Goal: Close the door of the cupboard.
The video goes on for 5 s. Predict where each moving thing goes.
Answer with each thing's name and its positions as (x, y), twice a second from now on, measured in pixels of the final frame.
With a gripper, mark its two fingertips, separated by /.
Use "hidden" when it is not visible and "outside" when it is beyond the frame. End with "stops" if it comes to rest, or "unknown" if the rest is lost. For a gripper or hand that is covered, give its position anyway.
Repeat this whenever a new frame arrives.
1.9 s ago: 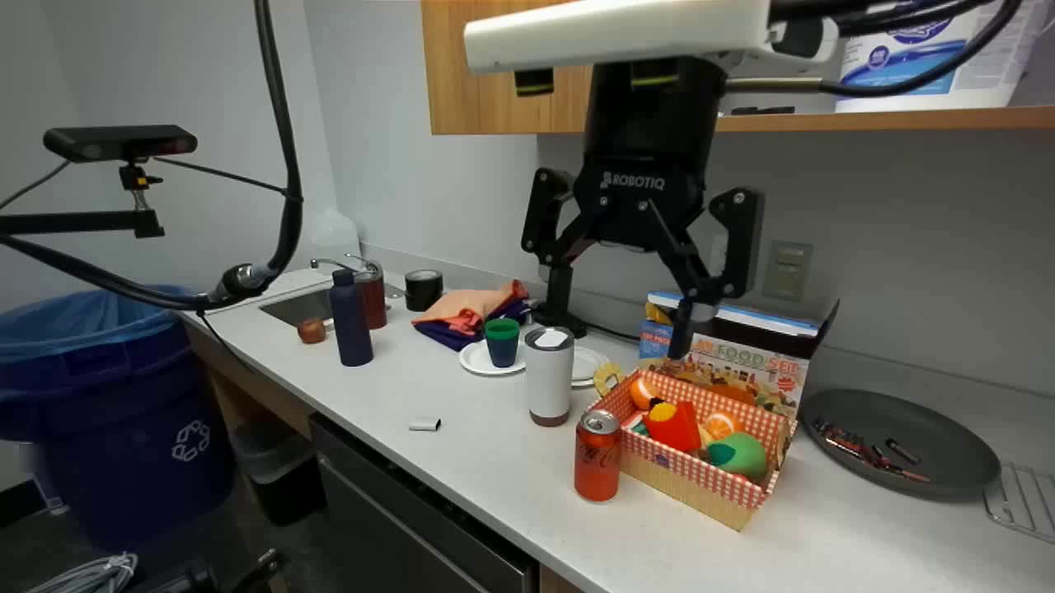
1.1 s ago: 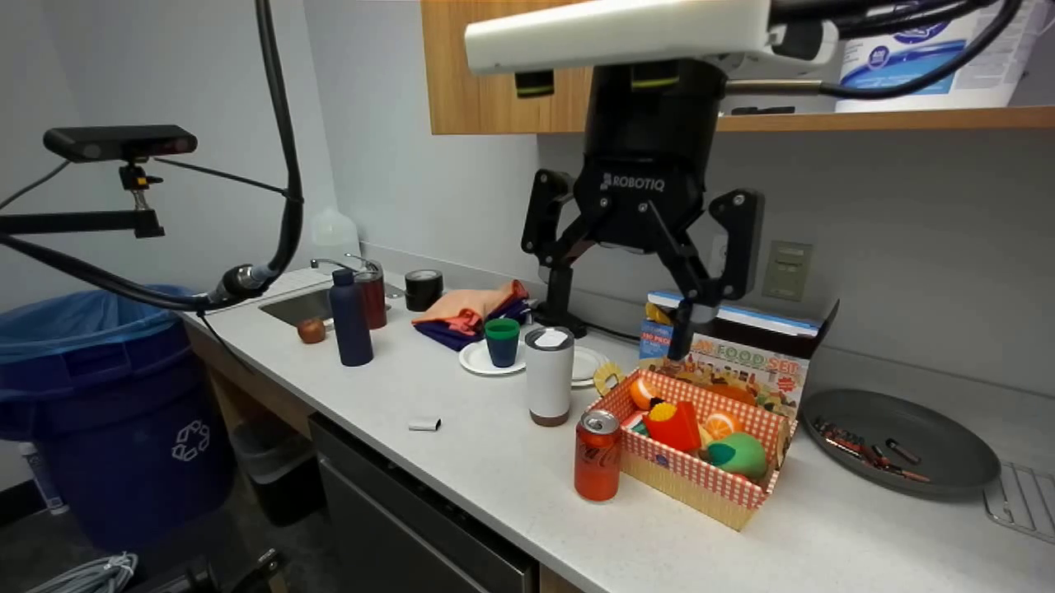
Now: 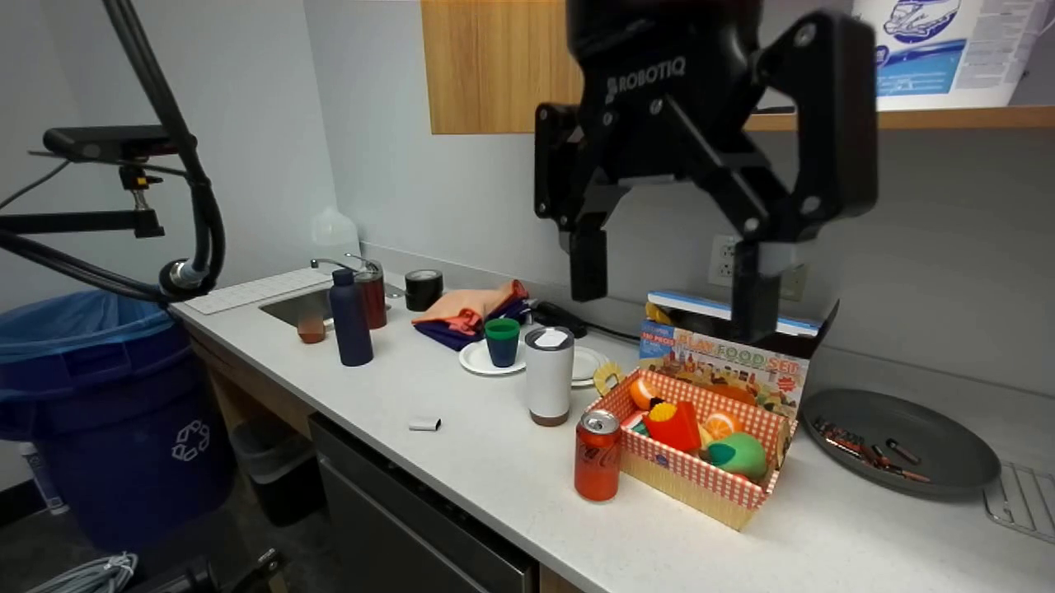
wooden cupboard door: hidden hidden hidden hidden hidden hidden hidden hidden (984, 64) (929, 64) (877, 64)
black robot gripper: (590, 298)/(752, 336) (715, 229)/(965, 226) (790, 206)/(1053, 181) (885, 153)/(1053, 102) outside outside outside outside outside outside outside

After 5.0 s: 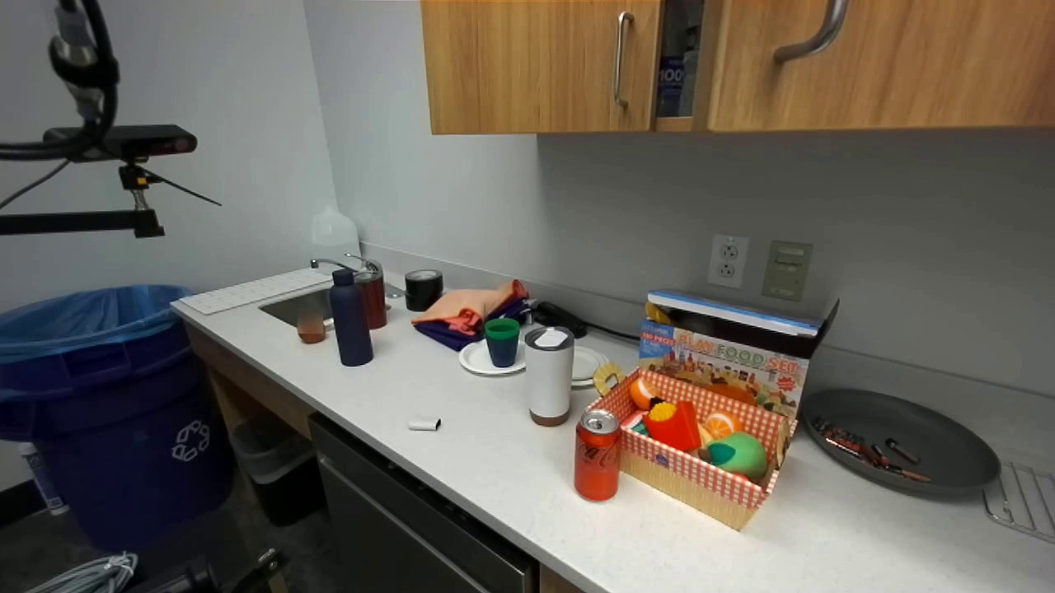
wooden cupboard door: (877, 64) (862, 64) (852, 64) (845, 64) (838, 64) (836, 64) (836, 64) (836, 64) (843, 64) (851, 64) (852, 64)

